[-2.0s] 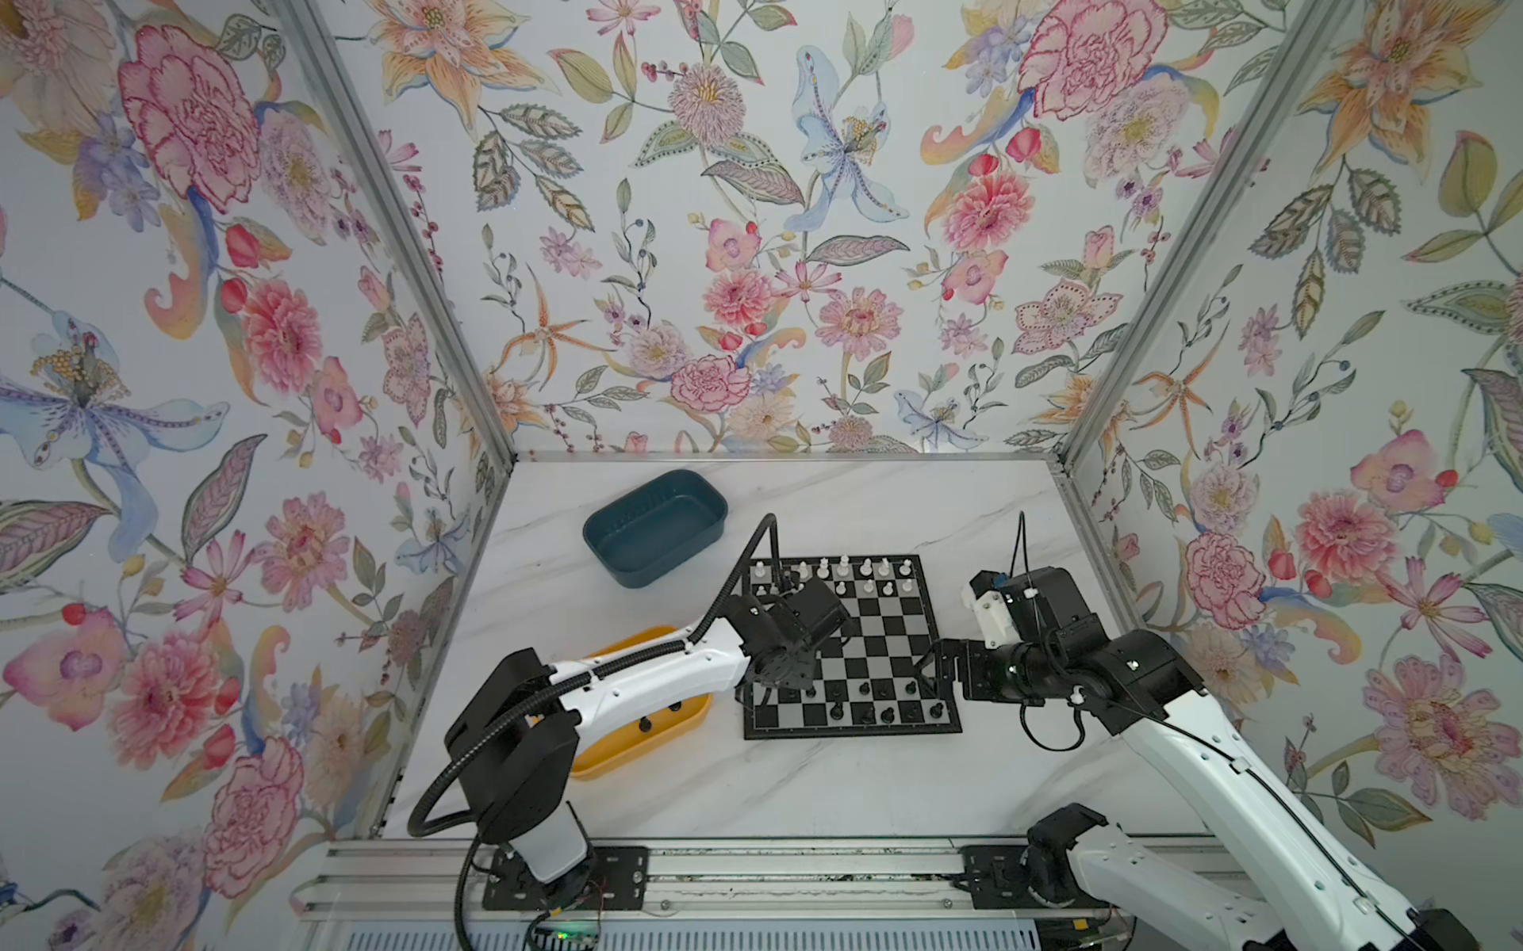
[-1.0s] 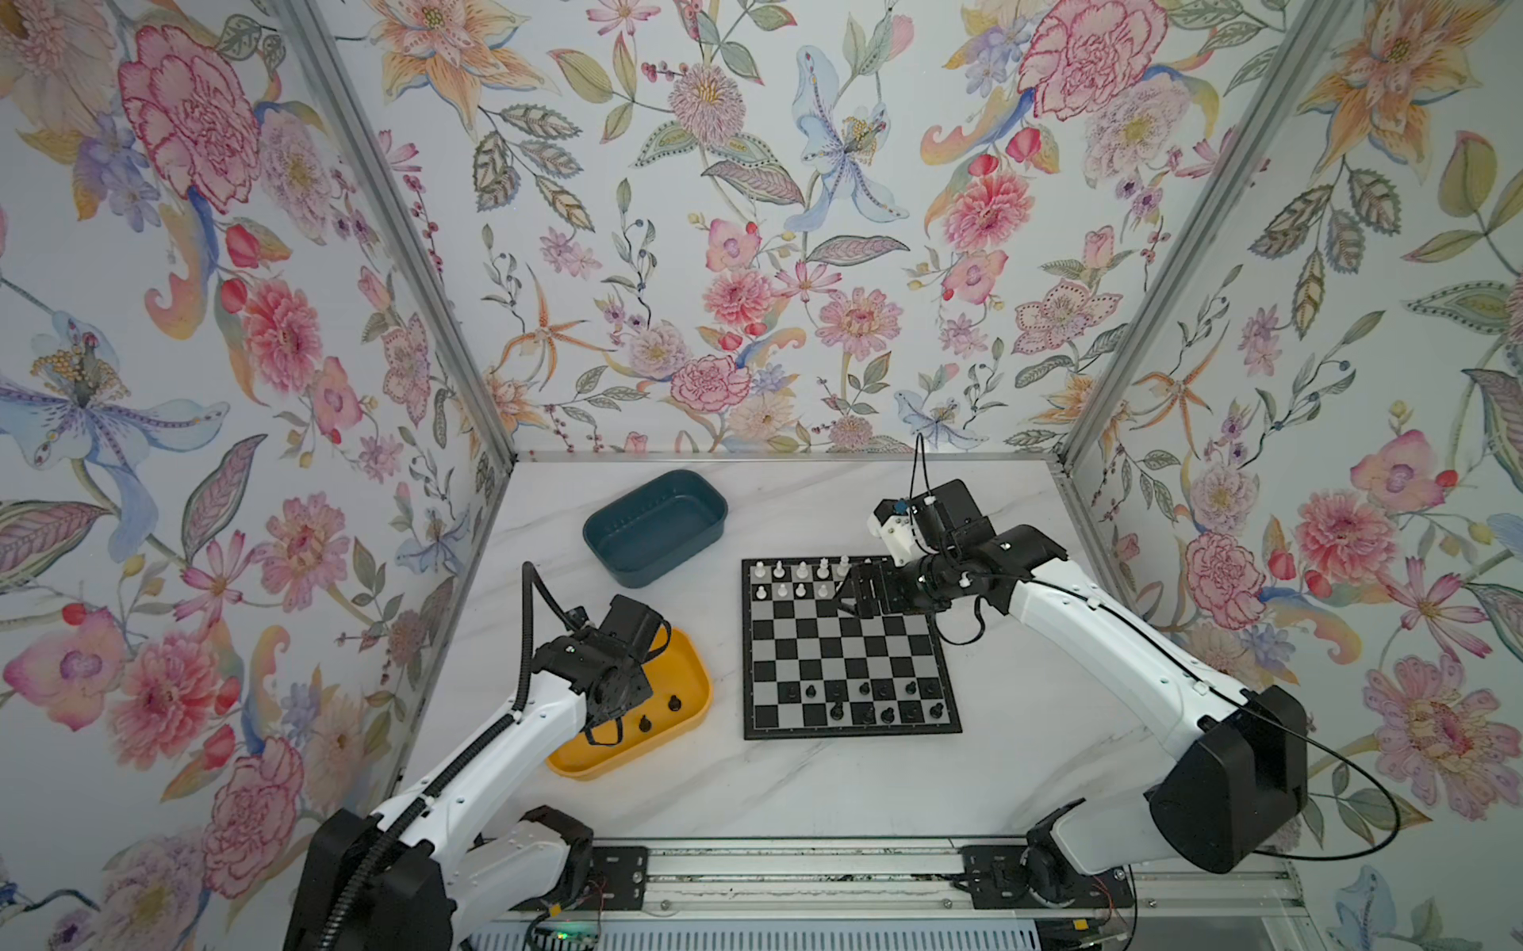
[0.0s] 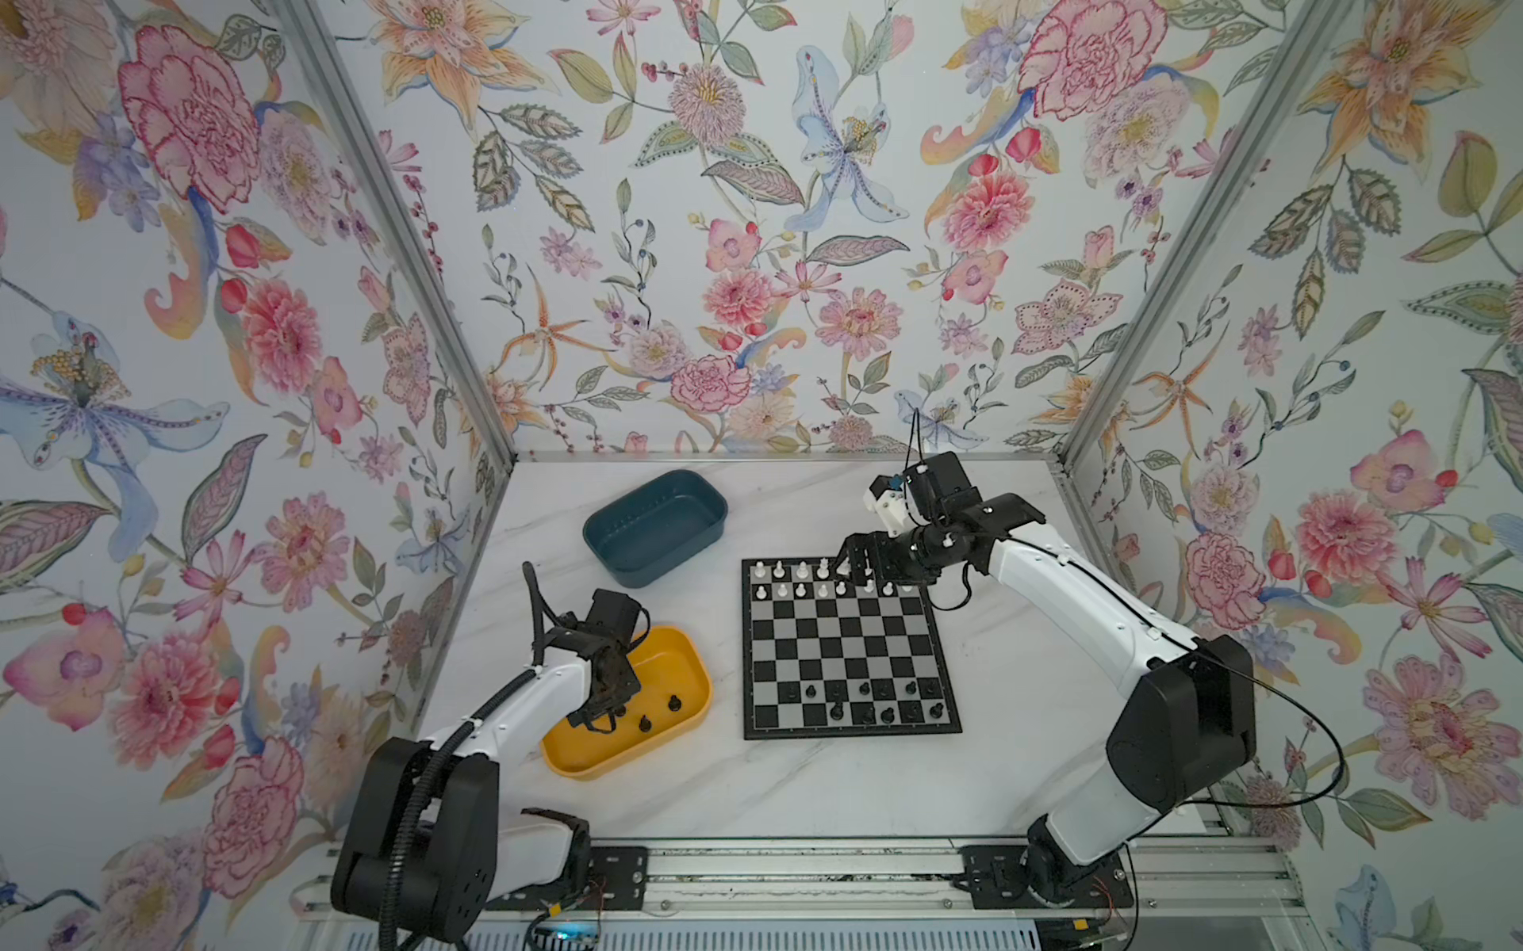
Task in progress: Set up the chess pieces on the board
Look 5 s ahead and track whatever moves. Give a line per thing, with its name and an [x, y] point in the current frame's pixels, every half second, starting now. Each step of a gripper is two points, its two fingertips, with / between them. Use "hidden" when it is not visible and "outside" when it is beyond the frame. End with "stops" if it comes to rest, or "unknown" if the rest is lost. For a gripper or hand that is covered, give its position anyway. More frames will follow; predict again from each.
black chess piece: [593, 720] [593, 720] hidden hidden hidden hidden hidden hidden [764, 692] stops
robot's left gripper: [599, 703]/[612, 693] [606, 700]/[609, 698] [608, 668]/[611, 665] [677, 625]/[680, 623] [759, 677]/[763, 676] [770, 691]/[773, 690] [768, 697]/[775, 696] [769, 683]/[785, 680] [711, 644]/[732, 635] [669, 689]/[692, 679] [669, 701]/[688, 694]
robot's right gripper: [830, 573]/[879, 574] [830, 573]/[878, 574] [827, 576]/[876, 576] [852, 600]/[903, 599] [892, 654]/[945, 652] [904, 666]/[958, 664] [906, 671]/[962, 671] [908, 670]/[963, 671] [891, 648]/[946, 650] [850, 609]/[902, 609] [831, 609]/[885, 608]

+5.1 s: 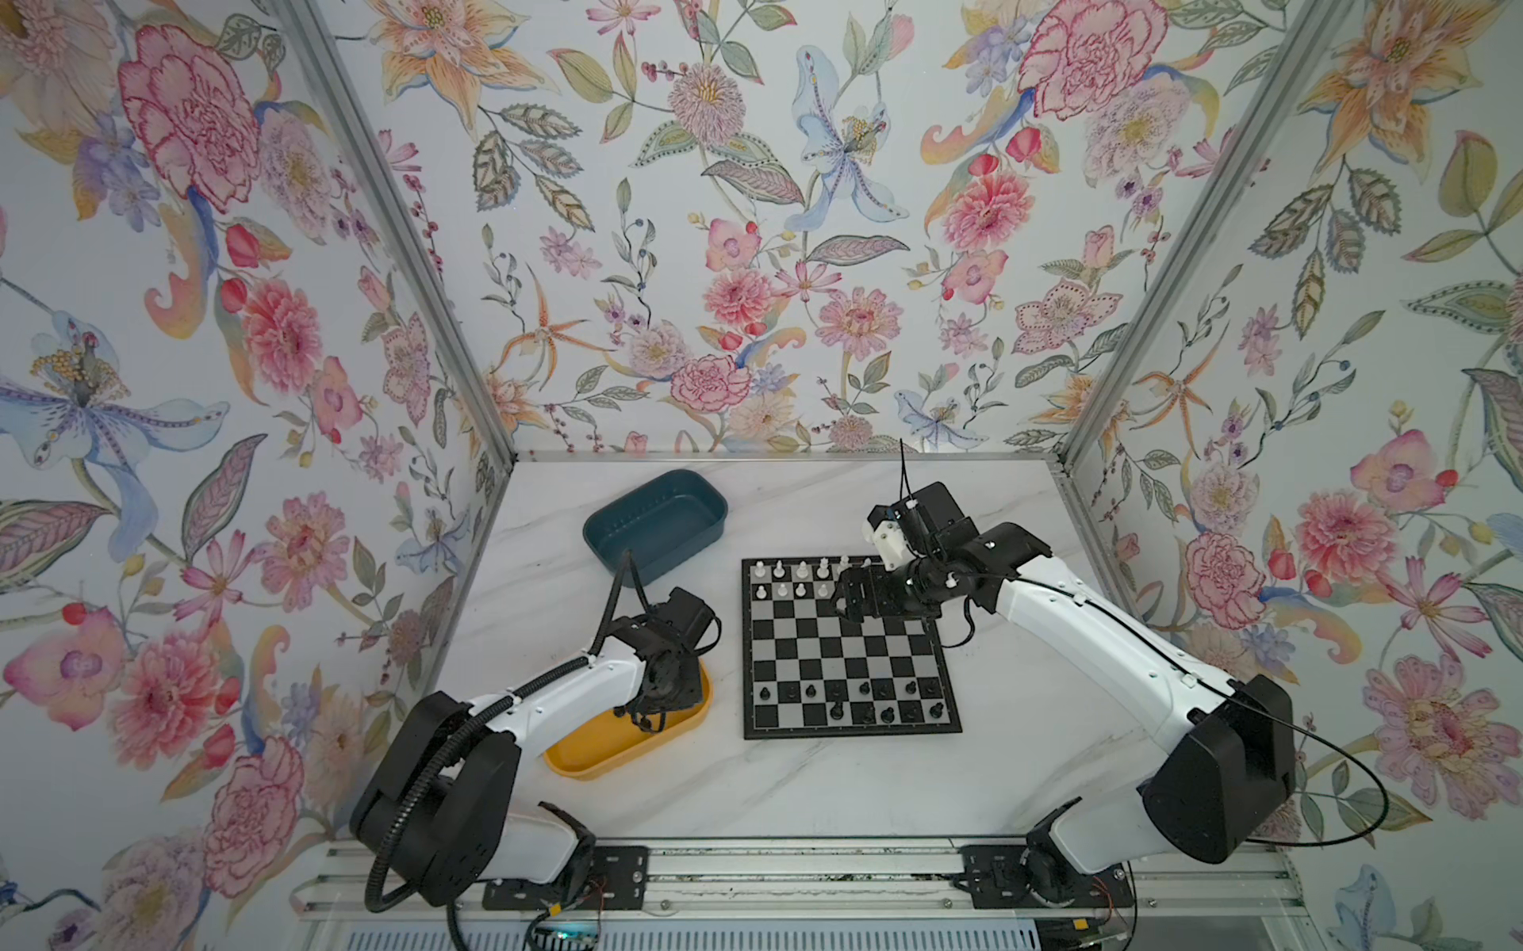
robot's left gripper: [668, 700]/[686, 693] [678, 695]/[683, 694] [682, 678]/[687, 676] [698, 671]/[703, 670] [757, 710]/[763, 710] [793, 709]/[799, 708] [806, 704]/[812, 704] [813, 708]/[819, 708] [822, 702]/[828, 702] stops
robot's right gripper: [830, 608]/[884, 606] [832, 606]/[887, 605] [835, 609]/[890, 609] [860, 645]/[916, 644] [886, 676]/[941, 673] [901, 684]/[957, 681] [912, 687]/[969, 686] [918, 691]/[975, 692] stops

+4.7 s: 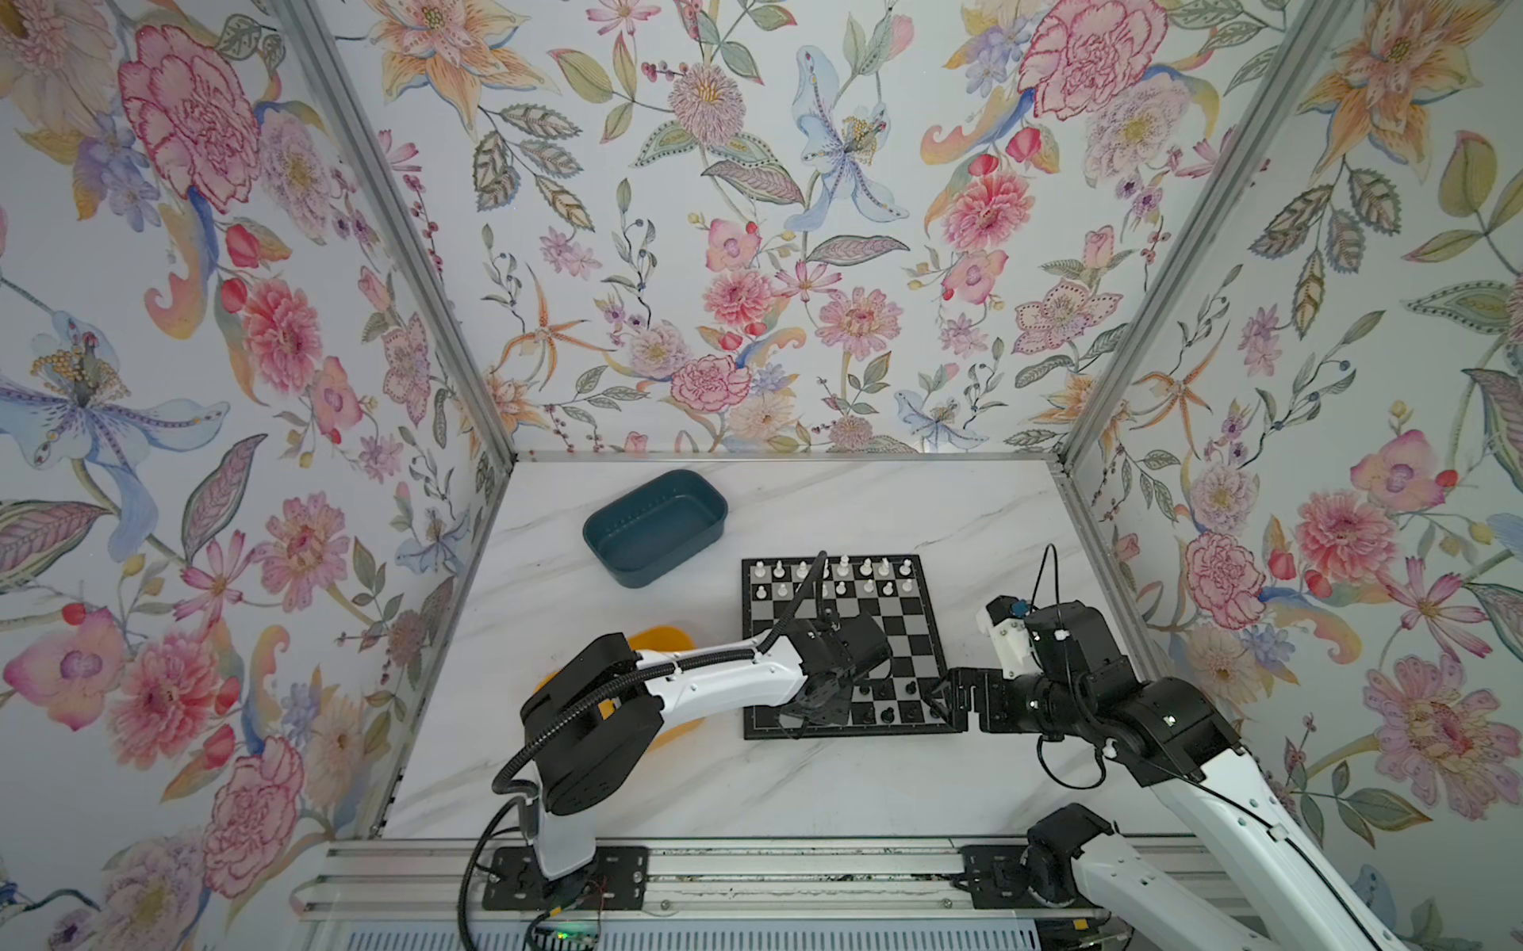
robot's left gripper: [817, 708]/[826, 708] [814, 710]/[831, 711] [822, 686]/[842, 686] [703, 649]/[727, 642] [617, 710]/[639, 697] [613, 710]/[632, 698] [618, 707]/[627, 702] [625, 681]/[630, 678] [695, 671]/[700, 669] [746, 710]/[752, 709] [748, 673]/[754, 672]
robot's right gripper: [926, 695]/[982, 697] [926, 694]/[983, 697] [927, 694]/[983, 697] [910, 670]/[967, 672] [851, 615]/[903, 613] [807, 592]/[856, 588] [785, 584]/[833, 579] [789, 587]/[838, 582] [837, 648]/[889, 641] [878, 683]/[934, 672] [952, 693]/[1014, 684]

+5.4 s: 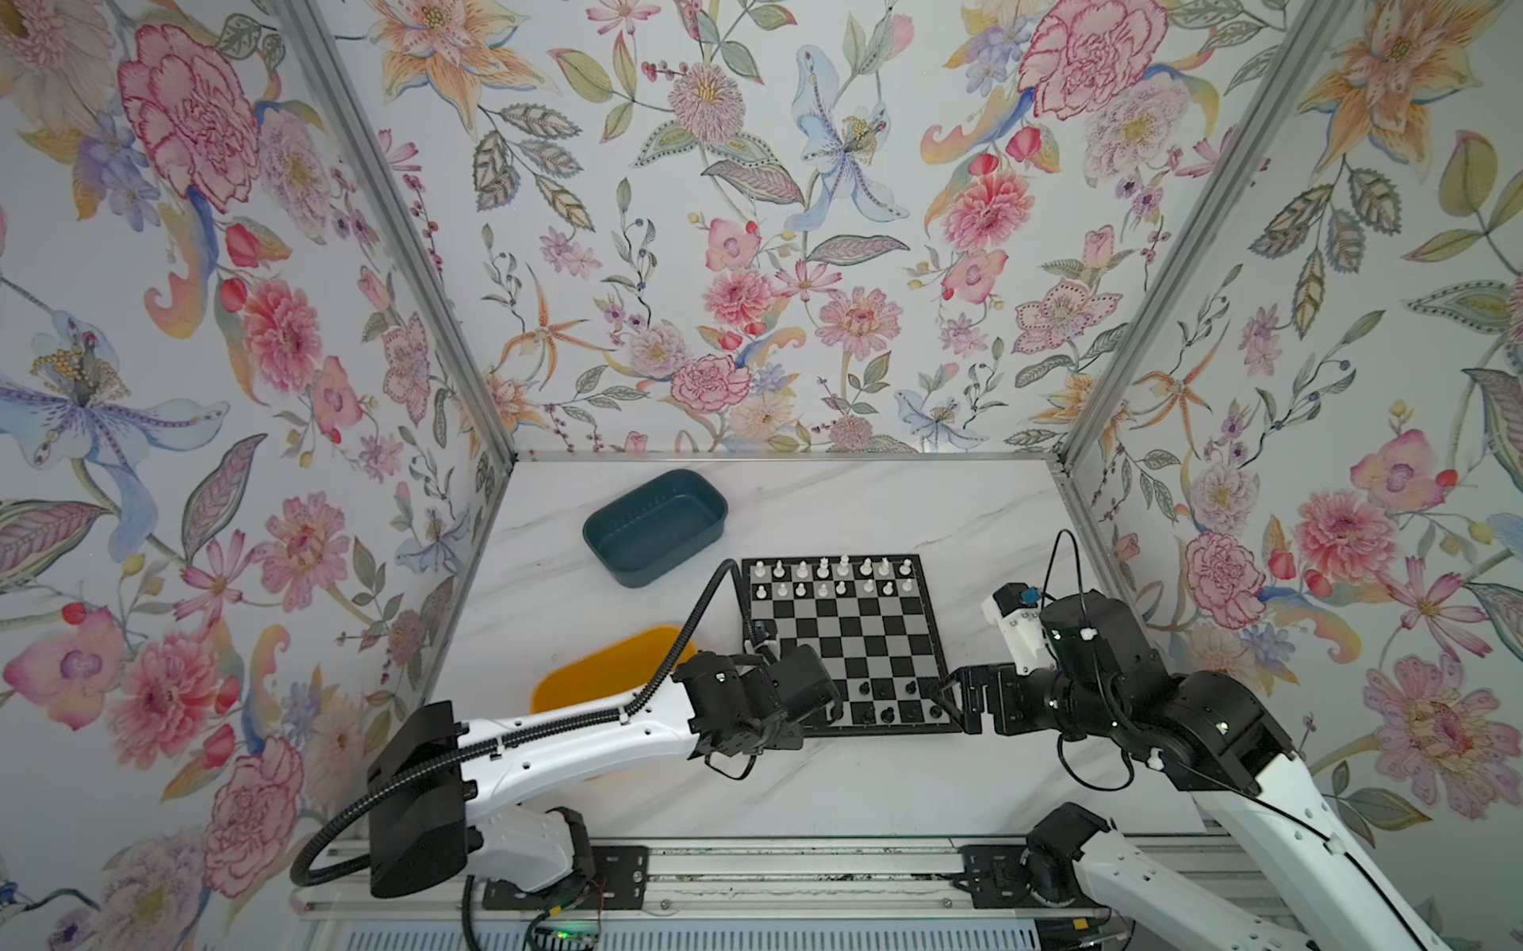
robot's left gripper: [776, 722]/[783, 721] [773, 742]/[780, 741] [760, 725]/[766, 725] [767, 717]/[772, 717] [762, 715]/[778, 715] [765, 711]/[782, 710] [764, 714]/[781, 713] [765, 717]/[781, 716] [760, 717]/[782, 716] [756, 695]/[784, 693] [686, 648]/[718, 638]
robot's right gripper: [931, 692]/[990, 686] [913, 680]/[972, 677] [910, 675]/[969, 675] [910, 674]/[969, 675] [911, 674]/[970, 676] [912, 677]/[972, 679] [914, 677]/[973, 680] [913, 677]/[973, 680] [911, 677]/[972, 680] [906, 671]/[967, 674] [880, 636]/[943, 639]

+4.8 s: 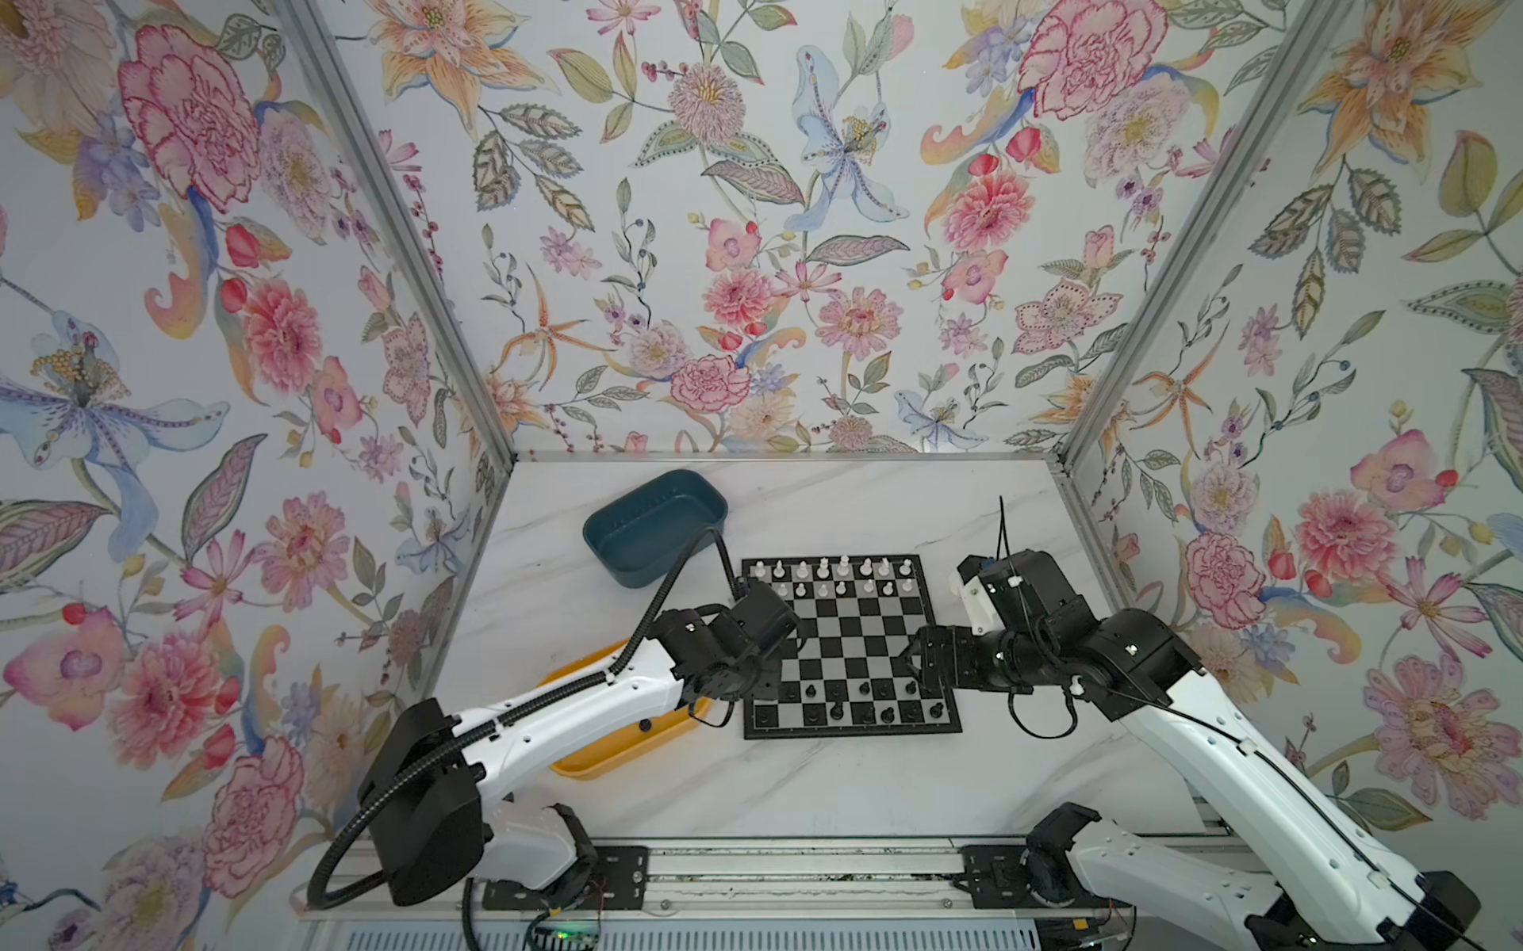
robot's left gripper: [747, 676]/[776, 672] [642, 667]/[673, 654] [641, 696]/[667, 684] [636, 716]/[660, 706] [642, 714]/[659, 707] [643, 715]/[657, 710] [643, 718]/[653, 715] [644, 720]/[648, 719] [646, 684]/[650, 683] [651, 653]/[655, 652] [684, 652]/[688, 651]
robot's right gripper: [901, 660]/[963, 665] [856, 608]/[920, 607] [835, 568]/[893, 567] [821, 561]/[877, 560] [821, 560]/[878, 559] [821, 561]/[877, 560] [822, 567]/[879, 566] [825, 569]/[882, 568] [826, 573]/[883, 574] [840, 589]/[900, 590] [852, 618]/[914, 617]

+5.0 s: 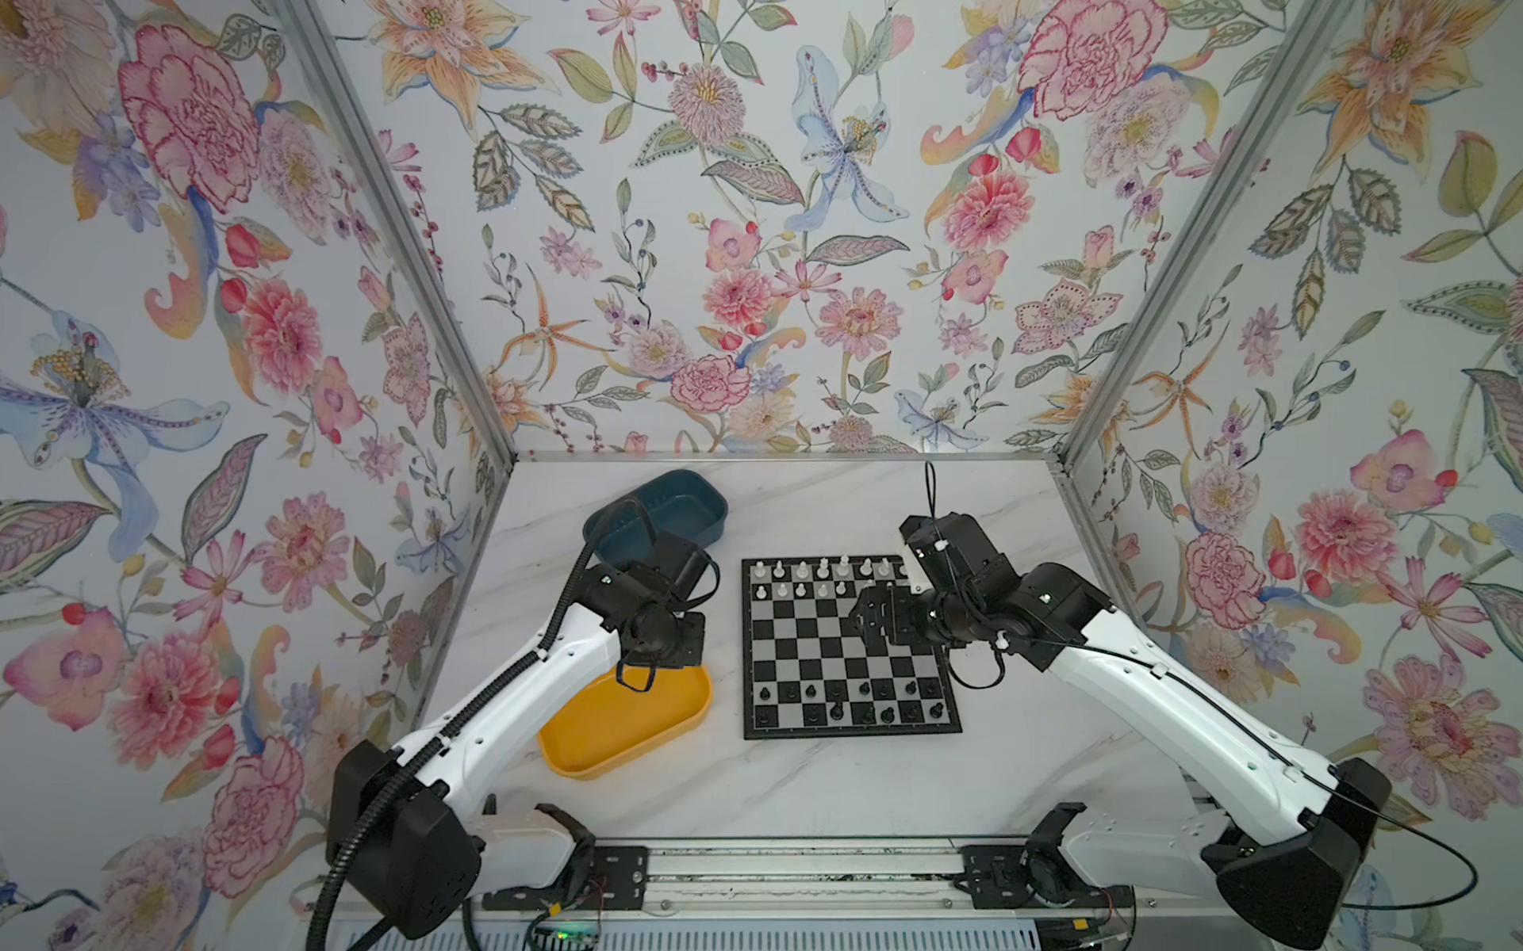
robot's left gripper: [684, 652]/[688, 651] [770, 706]/[774, 705] [794, 713]/[798, 713] [794, 714]/[798, 714] [790, 712]/[794, 712] [794, 709]/[799, 709] [790, 708]/[806, 708] [777, 636]/[815, 634] [523, 595]/[591, 557] [476, 606]/[545, 569] [482, 631]/[546, 599]
robot's right gripper: [852, 618]/[914, 617] [904, 644]/[965, 643] [930, 676]/[992, 673] [933, 678]/[995, 677] [936, 672]/[999, 674] [940, 669]/[1003, 672] [940, 669]/[1003, 671] [942, 659]/[1004, 661] [988, 603]/[1057, 617] [992, 588]/[1060, 601] [998, 569]/[1064, 579]

